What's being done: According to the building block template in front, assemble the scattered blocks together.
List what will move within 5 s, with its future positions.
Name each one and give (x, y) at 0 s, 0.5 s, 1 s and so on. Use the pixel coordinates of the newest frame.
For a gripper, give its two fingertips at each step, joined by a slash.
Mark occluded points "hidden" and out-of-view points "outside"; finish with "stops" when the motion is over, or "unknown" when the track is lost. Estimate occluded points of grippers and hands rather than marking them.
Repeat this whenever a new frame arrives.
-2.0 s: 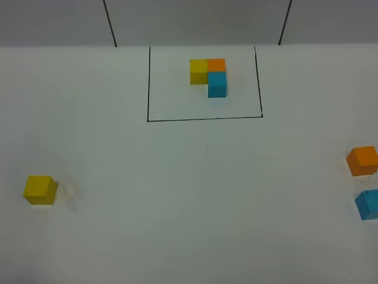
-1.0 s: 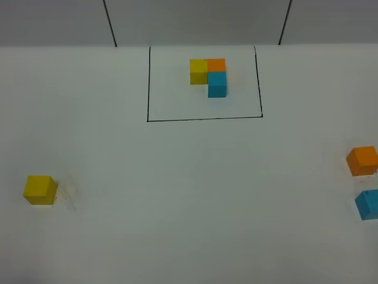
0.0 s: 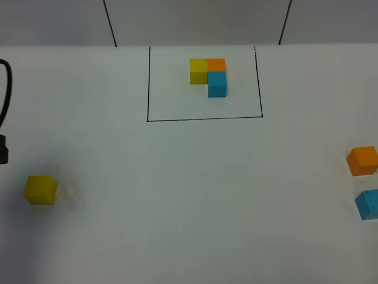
yellow block: (40, 190) (40, 190) (40, 190) (40, 190) (60, 166) (99, 152) (140, 159) (181, 165) (188, 167) stops
left gripper: (3, 163)/(0, 167) (35, 174)/(0, 177) (52, 182)/(3, 186) (55, 192)/(18, 194) (71, 167)/(48, 171) (107, 150)/(91, 161) (145, 155)/(132, 172) (184, 160)/(174, 183) (190, 155)/(183, 186) (167, 118)/(177, 143) outside

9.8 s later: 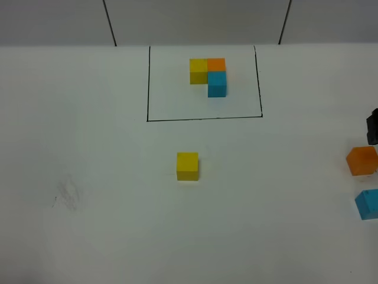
orange block: (363, 161) (363, 161) (363, 161) (354, 159) (269, 140) (250, 148) (230, 156) (211, 164) (210, 165) stops
right gripper: (371, 143)/(377, 139) (344, 157)/(377, 152) (340, 169)/(377, 163) (344, 164)/(365, 156) (265, 149)/(273, 132) (246, 157)/(253, 140) (227, 165)/(232, 147) (208, 172)/(212, 155) (228, 164)/(244, 144) (250, 154)/(279, 133) (272, 145)/(313, 122)

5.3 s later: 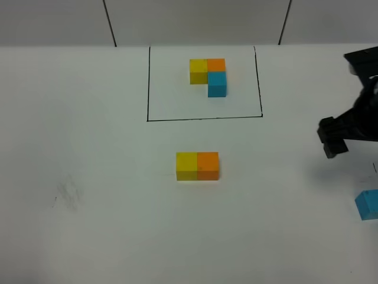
blue block: (371, 205) (371, 205) (371, 205) (371, 203) (345, 202) (307, 201) hidden (201, 204) (208, 192) (206, 190) (205, 187)
right gripper: (331, 156)/(377, 145) (350, 189)/(377, 183) (349, 206)/(377, 200) (352, 212)/(377, 206) (334, 209)/(356, 206) (274, 210)/(300, 210) (205, 216)/(231, 216) (188, 210)/(214, 208) (195, 198)/(221, 196) (193, 195)/(219, 193) (192, 192)/(218, 190)

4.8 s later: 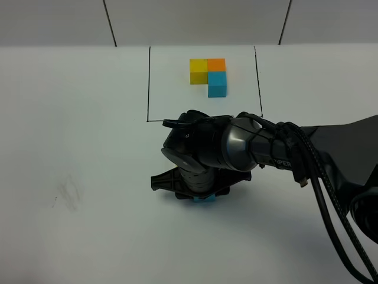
right gripper: (191, 193)/(217, 191) (193, 191)/(219, 189) (195, 189)/(221, 188) (196, 188)/(222, 187) (184, 187)/(235, 186) (182, 155)/(241, 141) outside outside outside outside outside

